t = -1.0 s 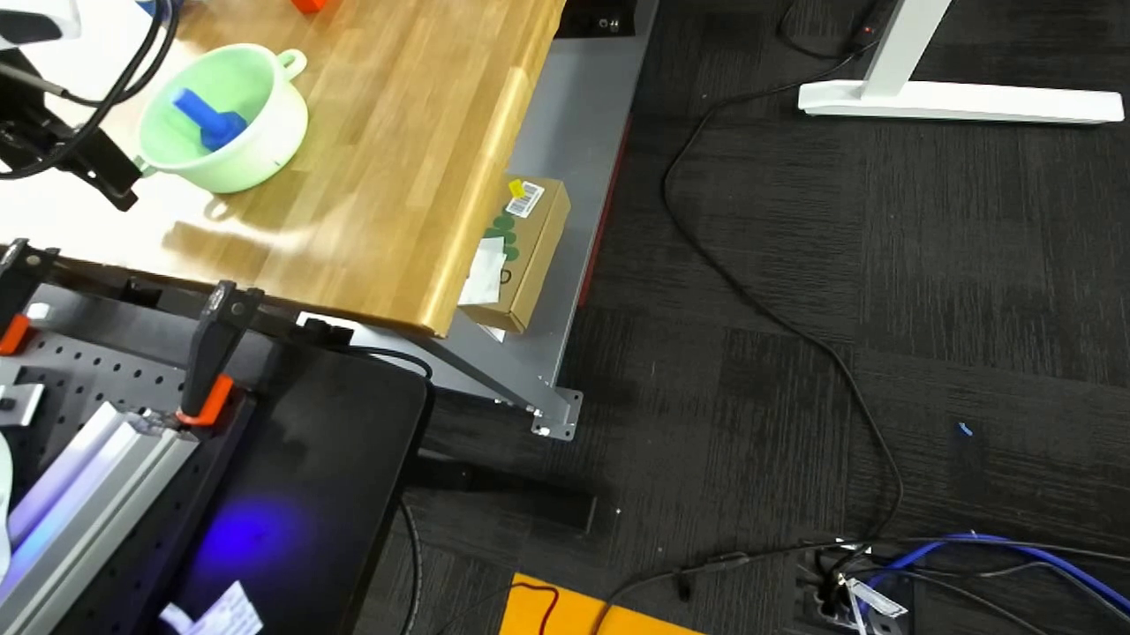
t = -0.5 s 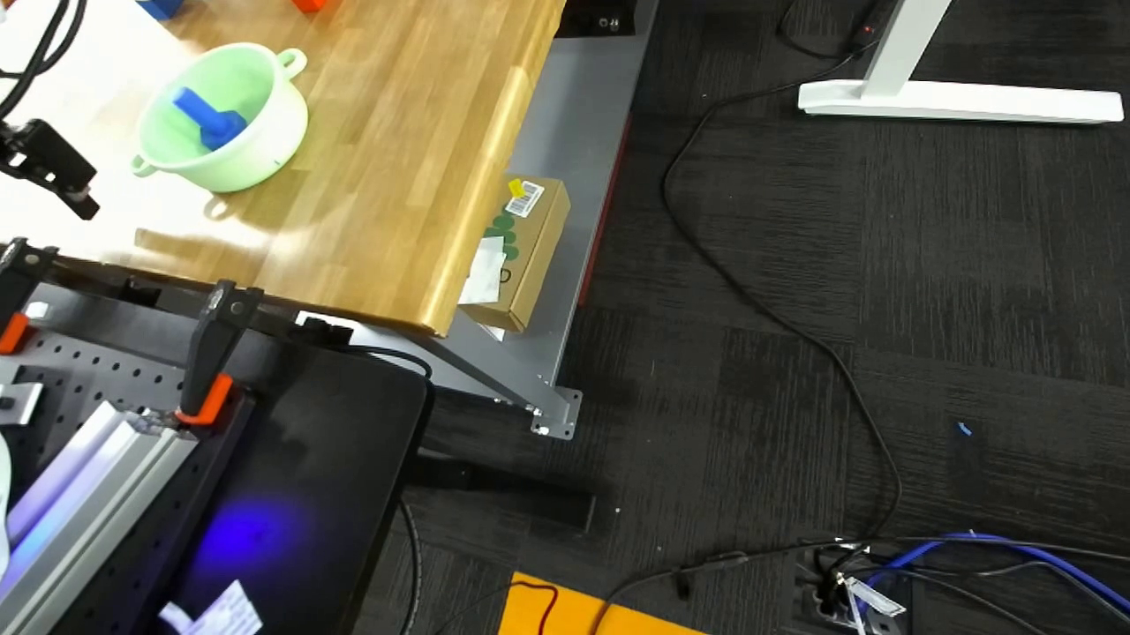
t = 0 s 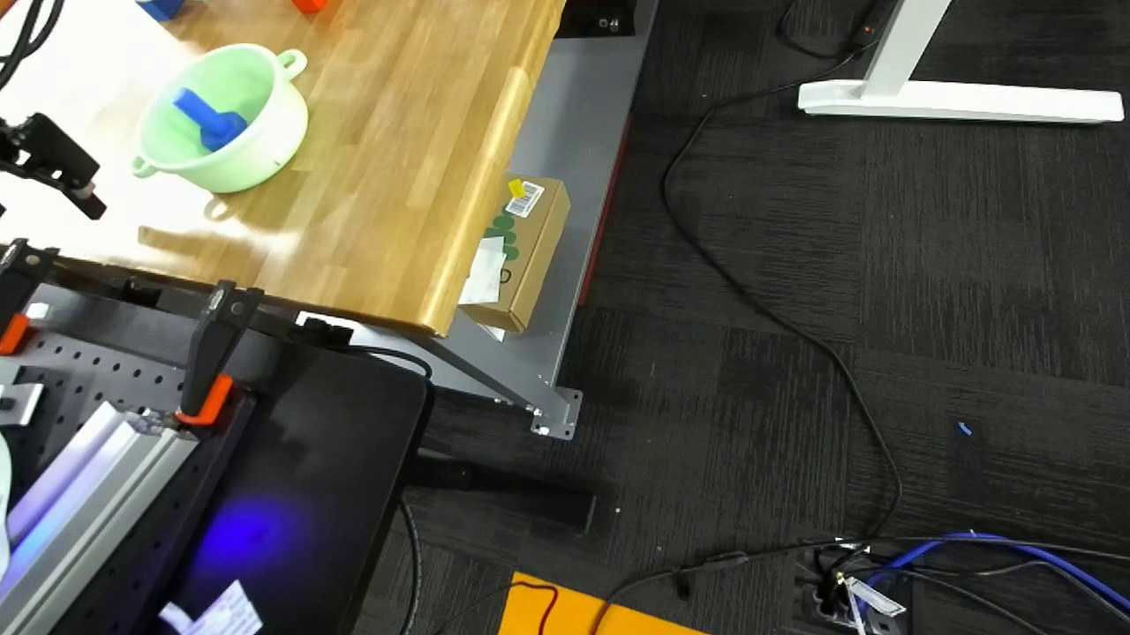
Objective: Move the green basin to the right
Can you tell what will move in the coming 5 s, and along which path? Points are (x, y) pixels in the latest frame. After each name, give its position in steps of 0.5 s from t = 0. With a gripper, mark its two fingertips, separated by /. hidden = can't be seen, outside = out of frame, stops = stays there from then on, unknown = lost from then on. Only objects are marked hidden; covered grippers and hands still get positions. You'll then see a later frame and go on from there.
black robot gripper: (97, 215)/(4, 212) (117, 204)/(23, 214) (128, 192)/(31, 211) stops

